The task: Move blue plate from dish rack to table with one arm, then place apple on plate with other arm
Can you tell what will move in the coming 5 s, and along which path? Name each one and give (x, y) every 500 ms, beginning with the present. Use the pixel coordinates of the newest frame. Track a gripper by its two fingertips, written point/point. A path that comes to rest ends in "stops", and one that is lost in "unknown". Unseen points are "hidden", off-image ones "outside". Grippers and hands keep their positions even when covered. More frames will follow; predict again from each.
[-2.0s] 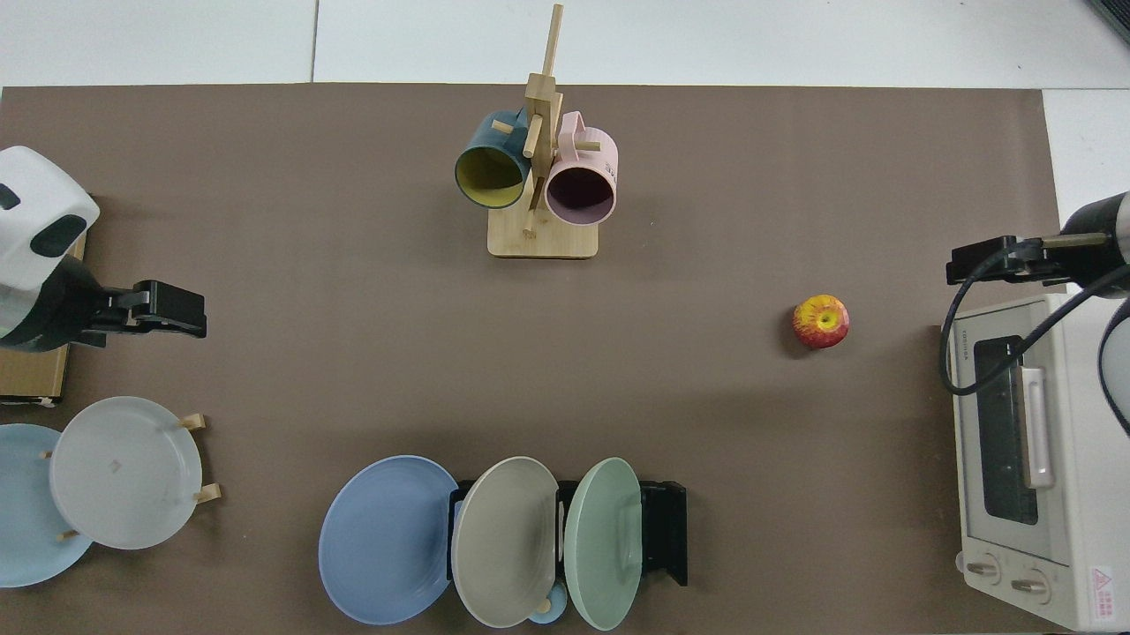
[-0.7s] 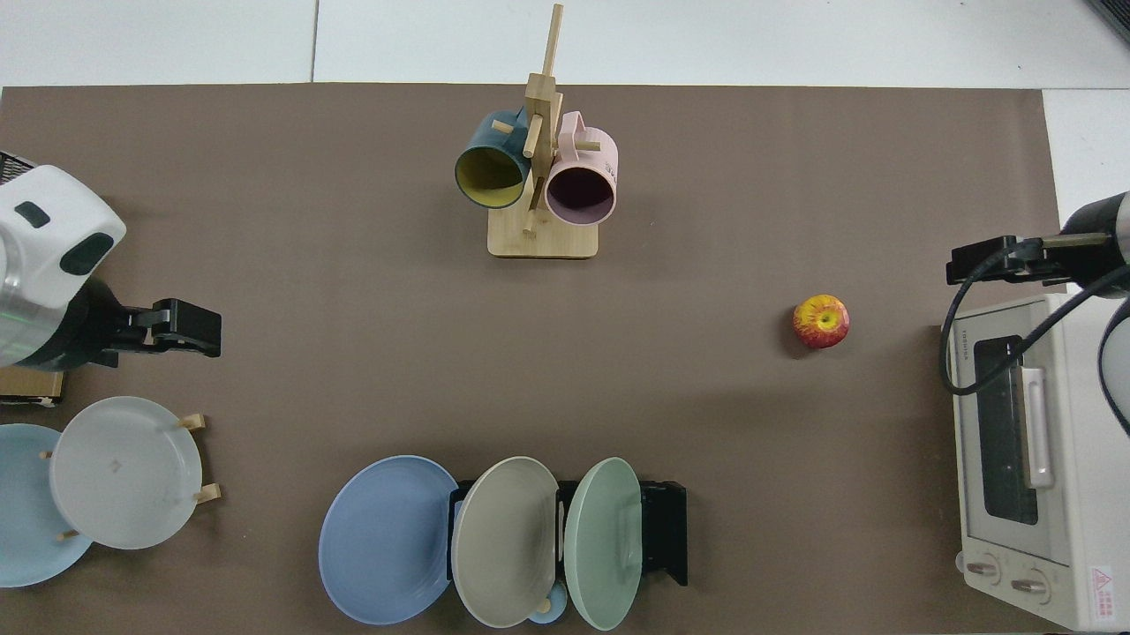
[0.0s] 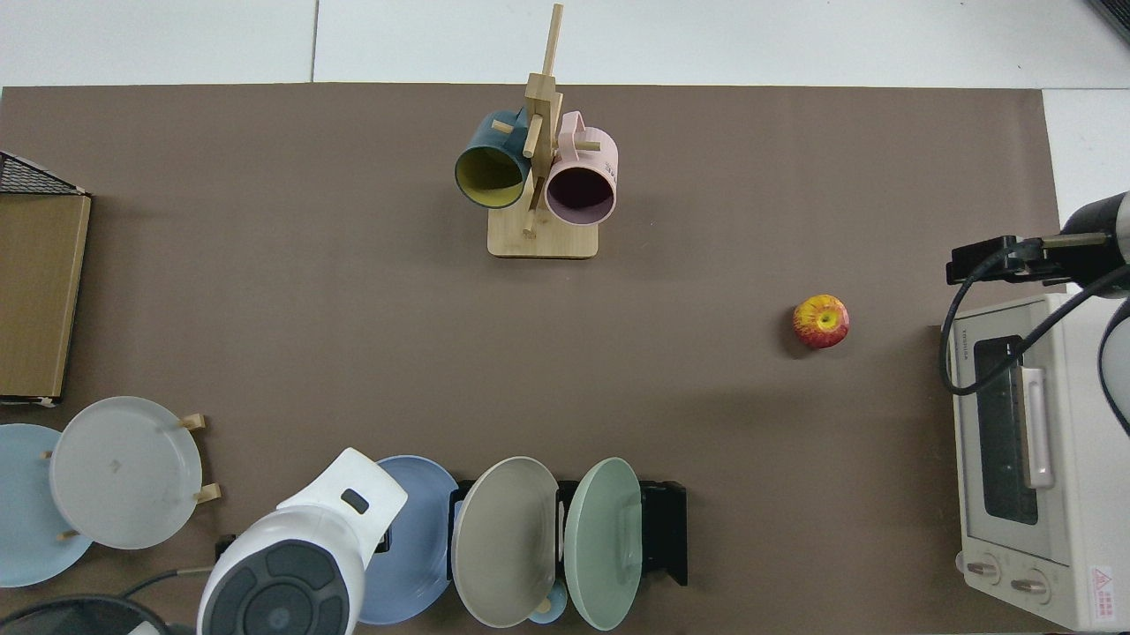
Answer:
blue plate: (388, 540) (388, 540) (389, 540) (392, 537) (391, 543) (376, 538) (371, 449) (452, 325) (531, 344) (560, 377) (557, 380)
robot's left gripper: (356, 525)/(266, 537) (361, 542)/(276, 558) (368, 538)/(287, 553) (340, 542)/(317, 546) (335, 550)/(330, 551) (315, 570)/(310, 570) (287, 480)/(281, 481) (381, 364)/(376, 367) (470, 375)/(467, 377) (505, 411)/(502, 413) (512, 408)/(494, 421)
robot's right gripper: (1043, 276)/(953, 275) (1043, 276)/(953, 275) (1043, 276)/(953, 275) (1043, 276)/(953, 275) (1043, 276)/(953, 275) (1043, 276)/(953, 275) (1043, 276)/(953, 275) (1040, 275)/(950, 275) (941, 266)/(862, 270) (877, 280)/(810, 284) (851, 296)/(789, 301)

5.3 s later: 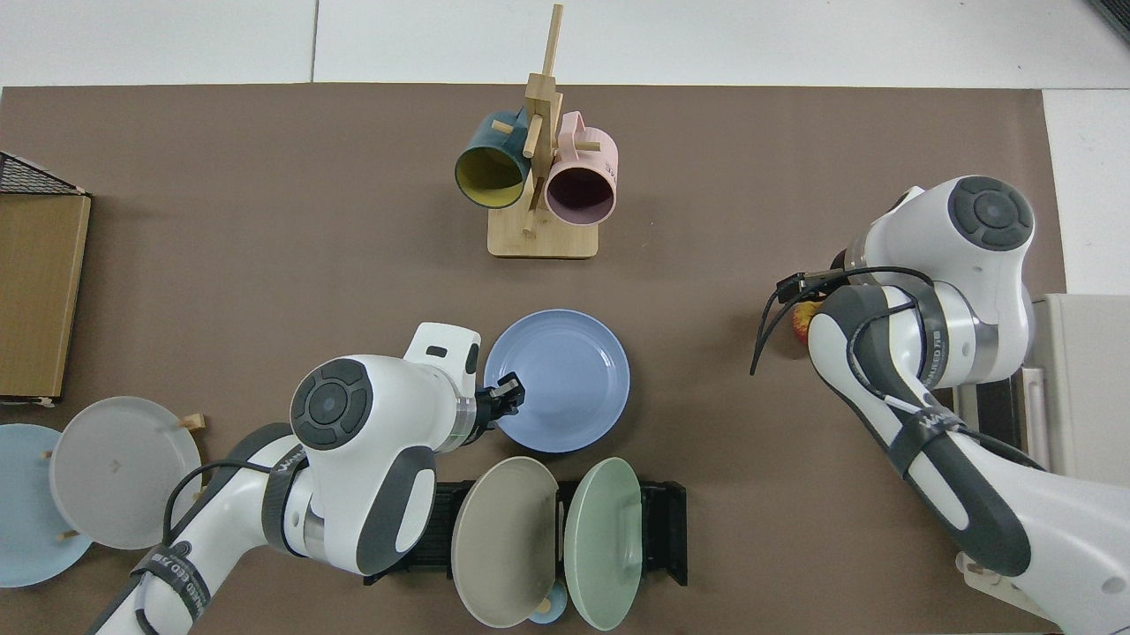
red and yellow apple: (821, 321) hidden (830, 293) (821, 286) (753, 299) (646, 325) hidden hidden (558, 377) stops
robot's left gripper: (508, 393)/(464, 420) (426, 370)/(357, 400) (290, 354)/(205, 381) (162, 362)/(68, 382) (154, 342)/(60, 358) (164, 342)/(70, 357) (165, 342)/(71, 356) (164, 340)/(69, 354) (148, 338)/(50, 354) (134, 340)/(35, 356) (133, 341)/(33, 357)
robot's right gripper: (846, 308)/(785, 313) (836, 325)/(787, 330) (838, 304)/(792, 309) (873, 275)/(819, 282) (738, 313)/(682, 314) (622, 335)/(571, 332) (584, 359)/(536, 356) (585, 383)/(530, 376) (638, 320)/(568, 315) (814, 240)/(743, 250) (953, 243)/(879, 250)

